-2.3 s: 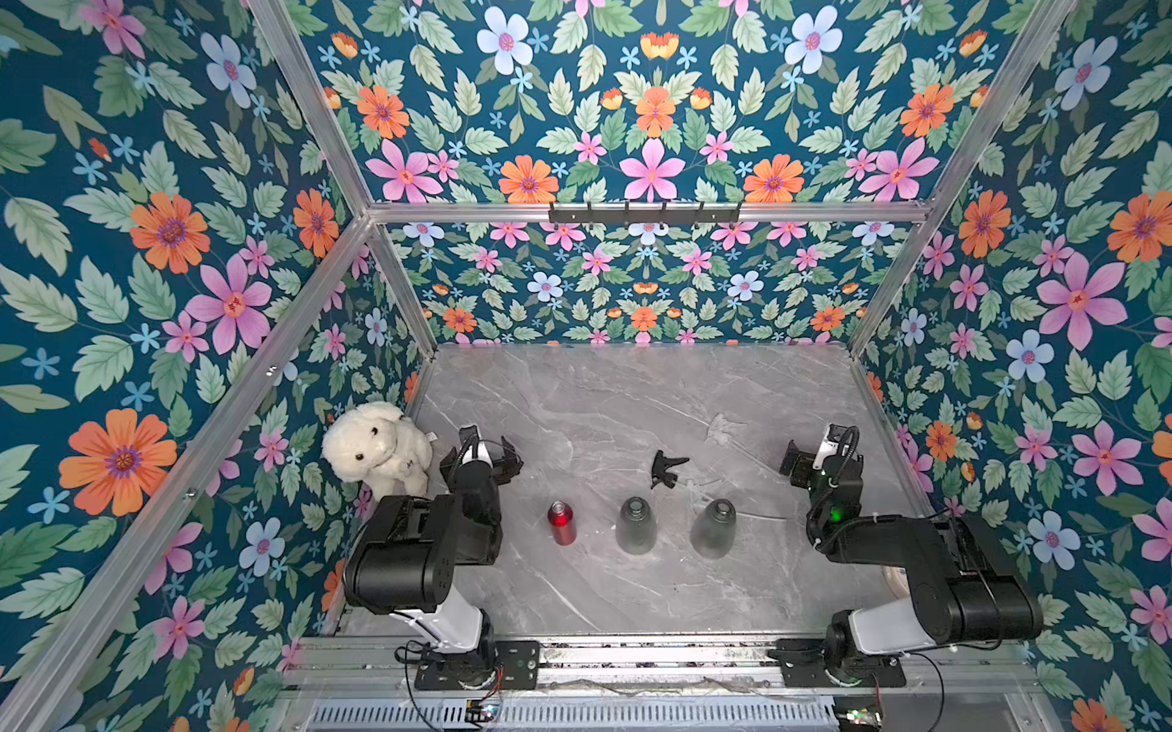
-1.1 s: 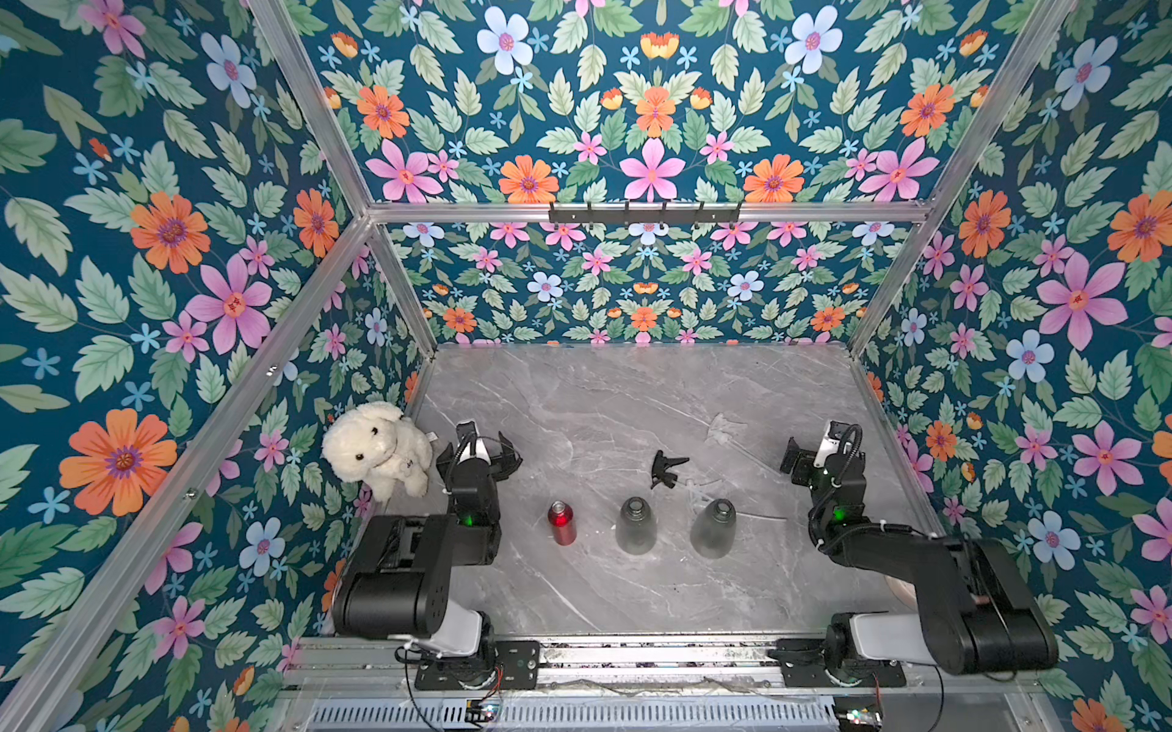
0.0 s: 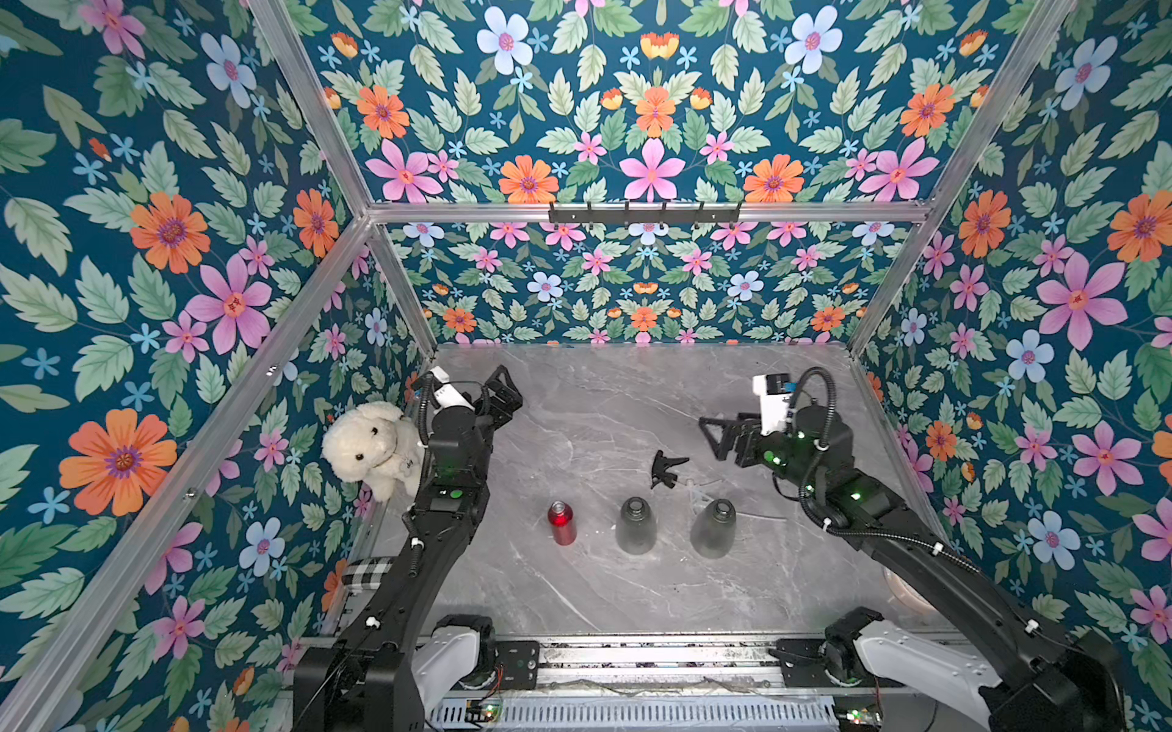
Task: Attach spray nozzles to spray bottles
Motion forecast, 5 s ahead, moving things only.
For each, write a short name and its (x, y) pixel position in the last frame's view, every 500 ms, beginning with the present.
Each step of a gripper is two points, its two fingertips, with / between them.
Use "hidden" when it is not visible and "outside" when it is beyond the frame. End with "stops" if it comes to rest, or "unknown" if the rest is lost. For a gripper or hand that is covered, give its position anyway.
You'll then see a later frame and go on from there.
smoky grey plastic bottle: (635, 525) (635, 525) (635, 525) (646, 509) (673, 484) (685, 482) (676, 479) (671, 475) (668, 470) (664, 463) (652, 431)
robot's left gripper: (468, 394)/(504, 368) (502, 411)/(540, 393) (505, 411)/(543, 393) (522, 407)/(562, 395) (599, 413)/(623, 437) (661, 460)/(665, 503) (676, 470)/(682, 513) (679, 471)/(683, 512) (679, 472)/(683, 509) (673, 468)/(680, 505) (653, 432)/(672, 470)
robot's right gripper: (701, 421)/(737, 417) (624, 509)/(657, 482) (610, 519)/(638, 495) (624, 507)/(639, 495) (673, 451)/(687, 442) (683, 455)/(692, 447) (674, 452)/(680, 443) (662, 445)/(667, 437) (658, 442)/(664, 432) (670, 435)/(683, 414) (709, 420)/(734, 418)

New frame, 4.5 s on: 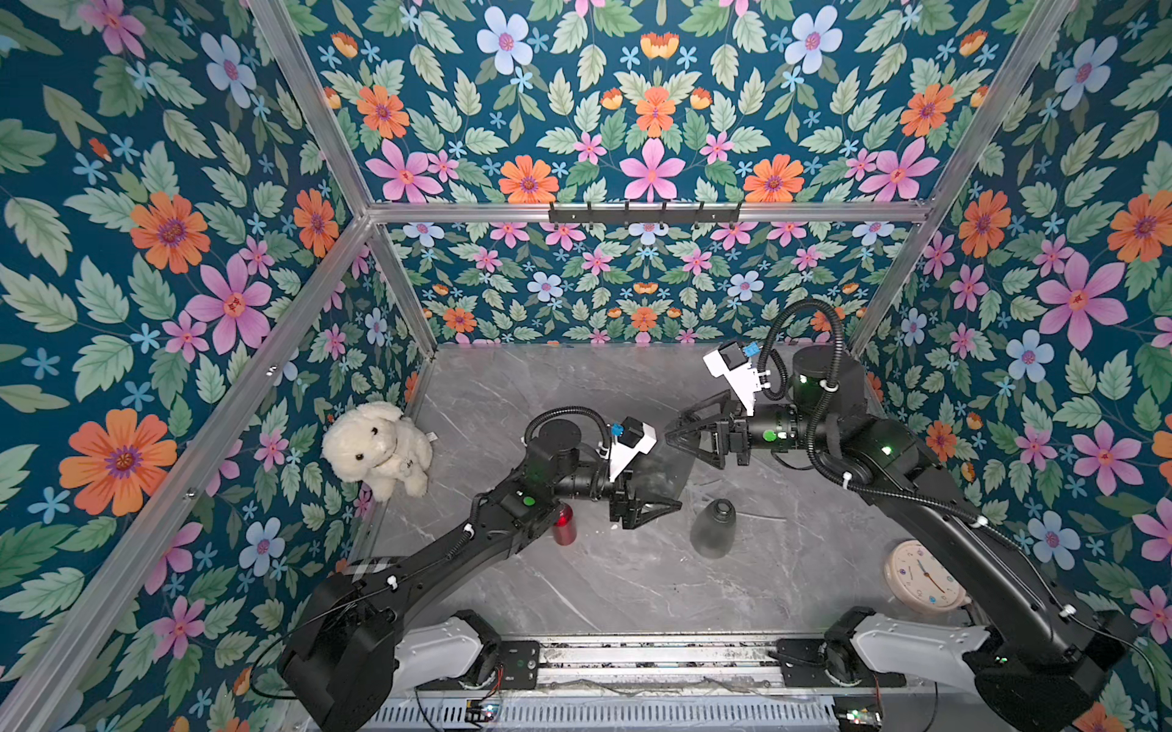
smoky grey plastic bottle: (665, 465) (652, 432) (647, 423) (646, 418) (646, 418) (645, 420) (645, 421) (645, 424) (645, 434) stops
translucent white spray nozzle: hidden (731, 436) (731, 436) (731, 436) (731, 436) (728, 433) (735, 404) (735, 356) (723, 331) (711, 308) (690, 328)
robot's left gripper: (674, 468)/(680, 505) (654, 435)/(673, 472) (644, 423)/(668, 458) (645, 421)/(669, 455) (644, 423)/(669, 456) (642, 423)/(667, 457) (639, 424)/(665, 457) (639, 427)/(665, 458) (645, 435)/(668, 469) stops
robot's right gripper: (667, 437)/(679, 416) (710, 420)/(734, 416) (718, 442)/(743, 440) (717, 436)/(735, 433) (719, 436)/(735, 432) (717, 436)/(730, 432) (722, 415)/(733, 412) (715, 336)/(729, 333) (708, 317)/(719, 310) (695, 311)/(702, 300) (684, 320)/(691, 310)

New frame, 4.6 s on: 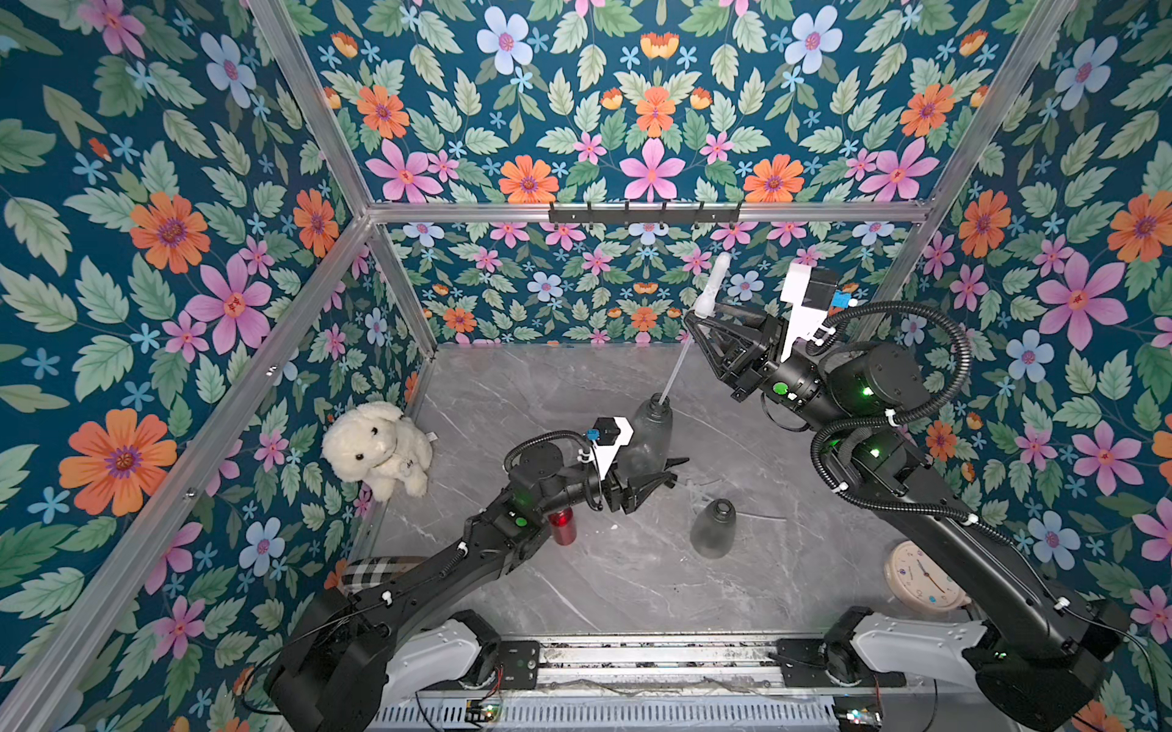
translucent white spray nozzle: (705, 309) (687, 332) (668, 355) (662, 364) (662, 371) (664, 381) (667, 384) (668, 384) (659, 373) (668, 378) (671, 381)
robot's right gripper: (690, 313)/(696, 302) (686, 318)/(692, 308) (654, 368)/(659, 358) (650, 385)/(654, 374) (646, 395)/(649, 382) (648, 406)/(650, 389) (651, 414)/(654, 393) (653, 420)/(657, 393) (653, 417)/(657, 393) (652, 429)/(657, 403) (694, 418)/(707, 377)

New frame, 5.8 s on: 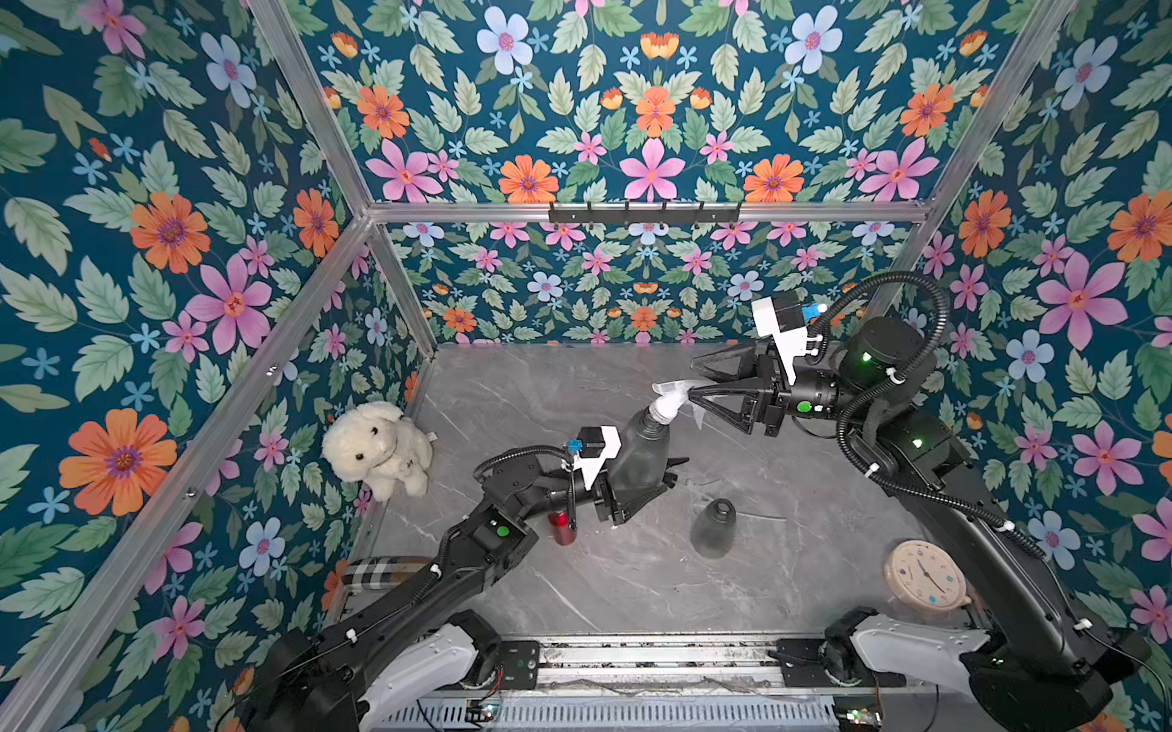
translucent white spray nozzle: (676, 399) (676, 400) (676, 401) (674, 405) (658, 394) stops
robot's left gripper: (650, 441)/(666, 486) (650, 436)/(667, 480) (650, 437)/(668, 478) (650, 442)/(668, 483) (641, 431)/(663, 468) (639, 421)/(661, 458) (642, 425)/(664, 463) stops
robot's right gripper: (691, 392)/(692, 364) (672, 404)/(674, 383) (666, 399)/(669, 387) (663, 391)/(669, 376) (673, 379)/(691, 345) (670, 398)/(683, 371) (668, 386)/(671, 375) (667, 379)/(670, 372) (660, 381)/(664, 374) (652, 381)/(655, 374) (650, 390)/(659, 375)

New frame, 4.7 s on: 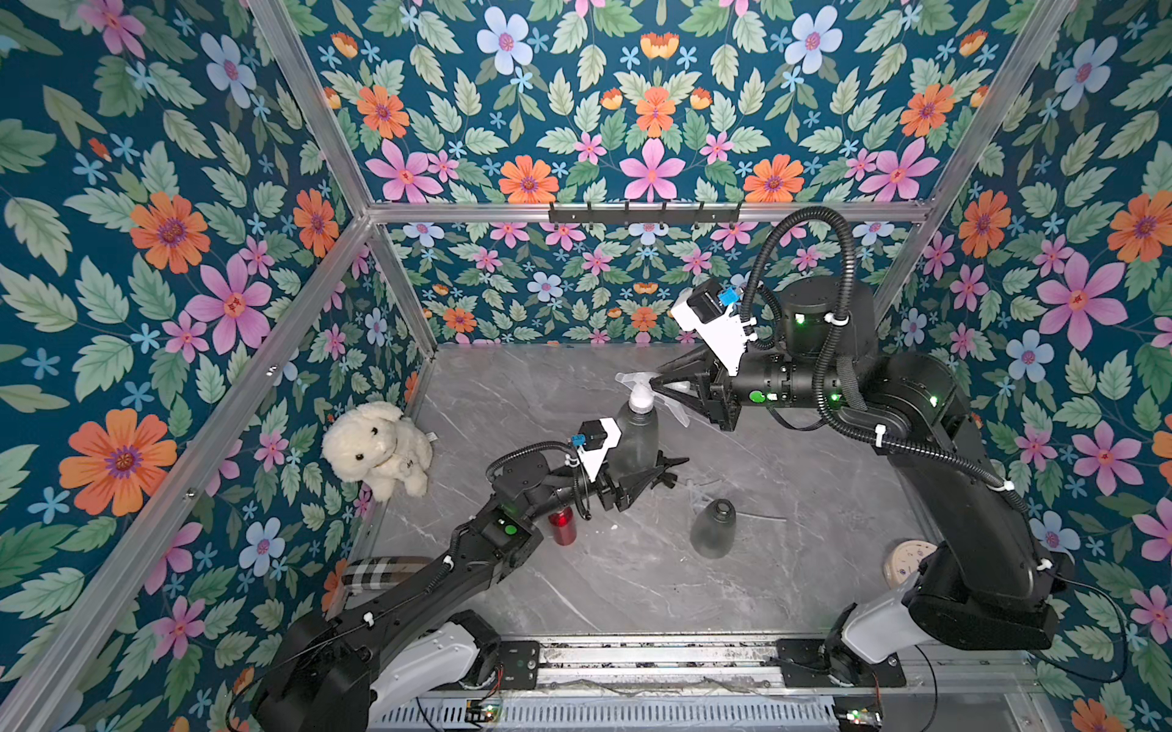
robot's left gripper: (641, 431)/(663, 469) (643, 432)/(664, 470) (643, 430)/(665, 468) (643, 431)/(664, 470) (643, 431)/(664, 471) (642, 428)/(665, 465) (637, 428)/(663, 464) (631, 421)/(659, 456) (631, 420)/(660, 455) (631, 417)/(660, 452) (628, 411)/(659, 444)
robot's right gripper: (652, 384)/(657, 375) (648, 392)/(661, 370) (661, 388)/(679, 358) (657, 394)/(680, 355) (636, 404)/(651, 378) (638, 393)/(644, 383) (641, 397)/(648, 389) (635, 391)/(644, 384) (640, 390)/(648, 384) (638, 390)/(646, 382) (631, 383)/(641, 377)

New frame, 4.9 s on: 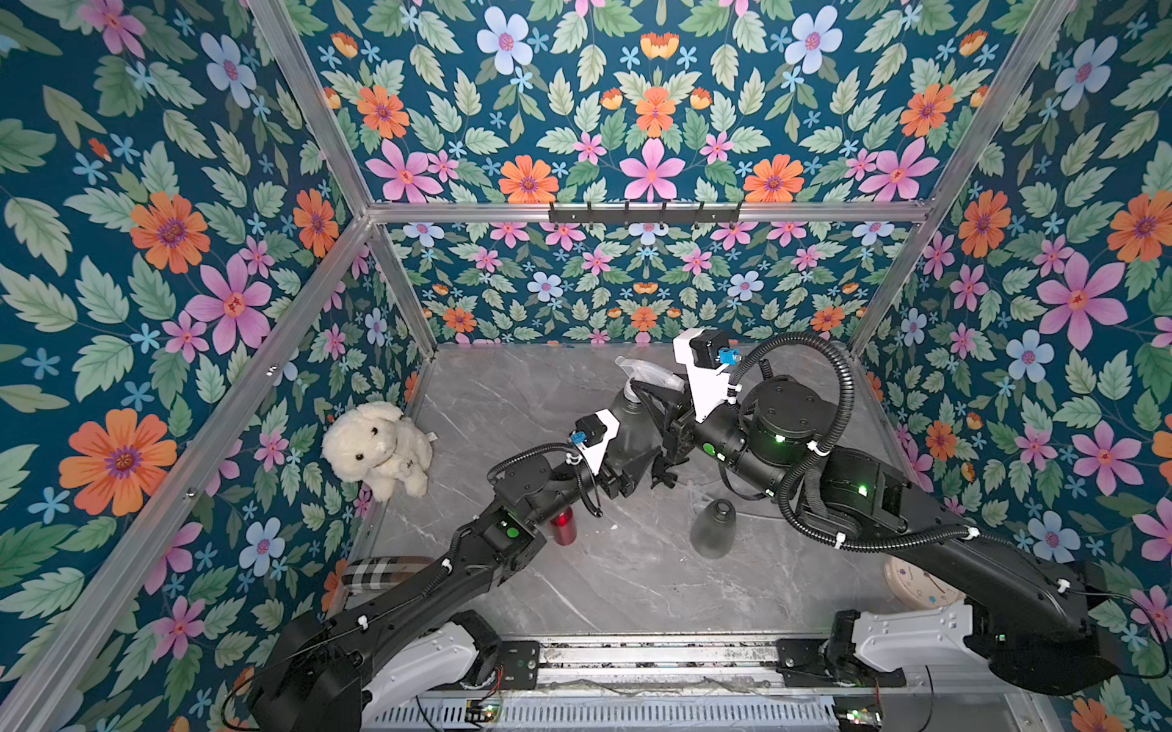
robot's right gripper: (633, 386)/(642, 379) (627, 396)/(646, 384) (637, 405)/(669, 379) (662, 403)/(688, 379) (661, 390)/(670, 381) (656, 377)/(663, 371) (657, 380)/(663, 374) (662, 391)/(668, 385) (651, 384)/(658, 379) (655, 378)/(662, 375) (636, 384)/(652, 376)

